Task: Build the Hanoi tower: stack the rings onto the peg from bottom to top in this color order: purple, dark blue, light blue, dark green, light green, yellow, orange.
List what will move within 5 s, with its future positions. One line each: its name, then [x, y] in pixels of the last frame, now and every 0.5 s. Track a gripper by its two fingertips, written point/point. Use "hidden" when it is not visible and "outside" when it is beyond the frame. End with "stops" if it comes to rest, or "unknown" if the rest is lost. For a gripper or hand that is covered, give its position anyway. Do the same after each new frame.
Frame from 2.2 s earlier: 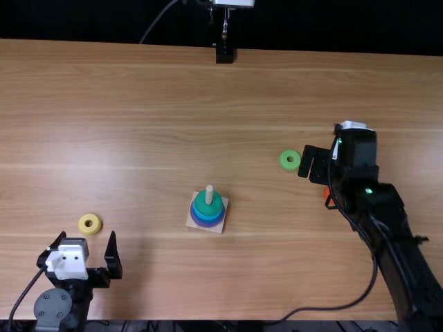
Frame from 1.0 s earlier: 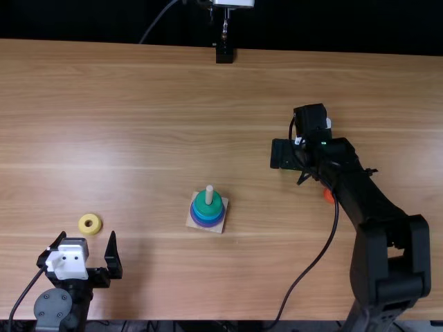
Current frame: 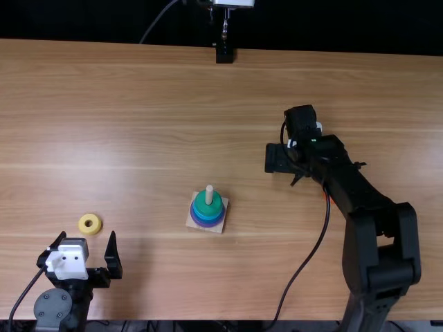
robot's right gripper: [270, 158]/[306, 160] [277, 160]/[299, 161] [271, 166]/[294, 165] [232, 180]/[257, 172] [207, 195]/[232, 183] [197, 193]/[223, 182] [196, 193]/[221, 182] [195, 193]/[221, 182] [194, 194]/[219, 184] [190, 196]/[223, 182] [198, 168]/[239, 157]

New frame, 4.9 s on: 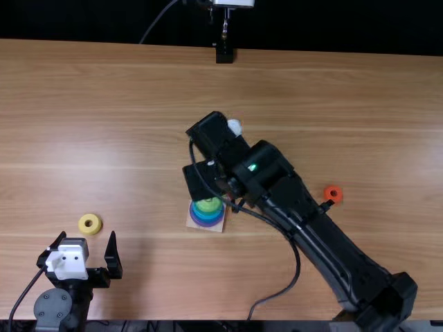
robot's left gripper: [68, 233]/[114, 233] [68, 233]/[114, 233] [68, 233]/[114, 233] [68, 233]/[114, 233] [68, 233]/[114, 233] [68, 233]/[114, 233] [68, 233]/[114, 233] [68, 233]/[114, 233] [68, 233]/[114, 233] [69, 234]/[115, 235] [49, 220]/[99, 220]
robot's right gripper: [192, 178]/[233, 165] [265, 116]/[312, 116] [332, 134]/[385, 136] [340, 193]/[390, 194] [328, 221]/[373, 222] [322, 228]/[365, 229] stops

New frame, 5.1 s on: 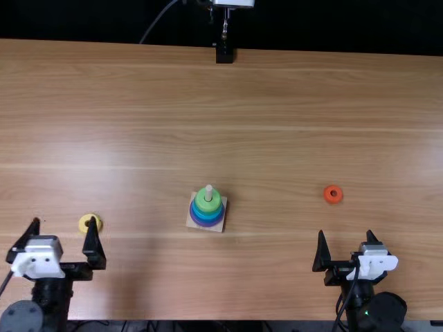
robot's left gripper: [41, 217]/[94, 217] [39, 236]/[88, 225] [50, 237]/[95, 230] [60, 219]/[103, 215] [68, 224]/[110, 220] [70, 228]/[111, 224] [74, 227]/[106, 224] [79, 228]/[101, 227] [85, 213]/[109, 214] [124, 198]/[148, 202] [162, 187]/[186, 193]

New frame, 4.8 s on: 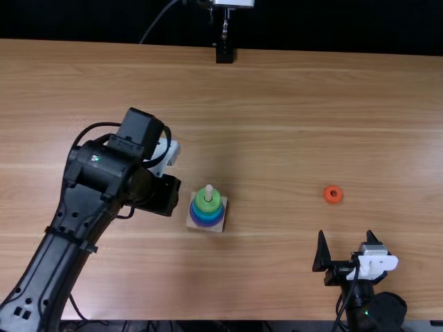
robot's left gripper: [151, 195]/[175, 201] [184, 181]/[208, 188] [196, 180]/[220, 187] [196, 181]/[219, 187] [197, 187]/[220, 194] [196, 186]/[222, 193] [187, 181]/[225, 191] [107, 127]/[156, 127] [66, 177]/[118, 180] [70, 228]/[117, 231] [73, 234]/[119, 238]

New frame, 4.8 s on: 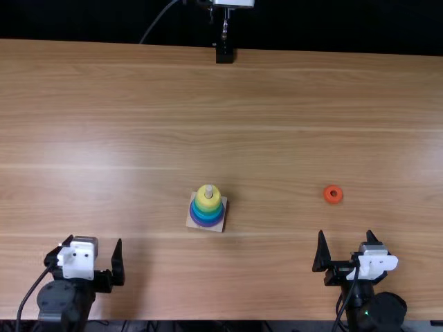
robot's right gripper: [321, 232]/[366, 230] [321, 232]/[366, 230] [321, 232]/[366, 230] [321, 232]/[366, 230] [321, 232]/[366, 230] [348, 225]/[400, 228] [355, 196]/[407, 200] [326, 186]/[365, 201] [313, 189]/[350, 204] [315, 191]/[353, 200] [315, 184]/[353, 193]

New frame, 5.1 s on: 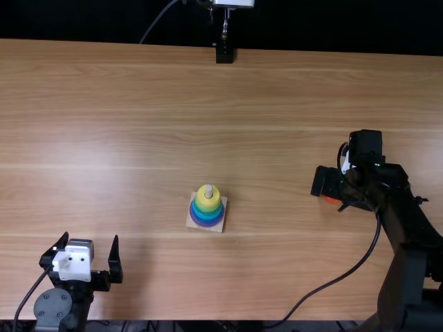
robot's right gripper: [316, 184]/[354, 193] [317, 188]/[351, 196] [328, 189]/[345, 193] [311, 168]/[330, 170] [275, 180]/[296, 176] [231, 173]/[252, 164] [208, 181]/[228, 171] [197, 185]/[217, 173] [196, 186]/[215, 175] [195, 188]/[214, 177] [187, 191]/[217, 173]

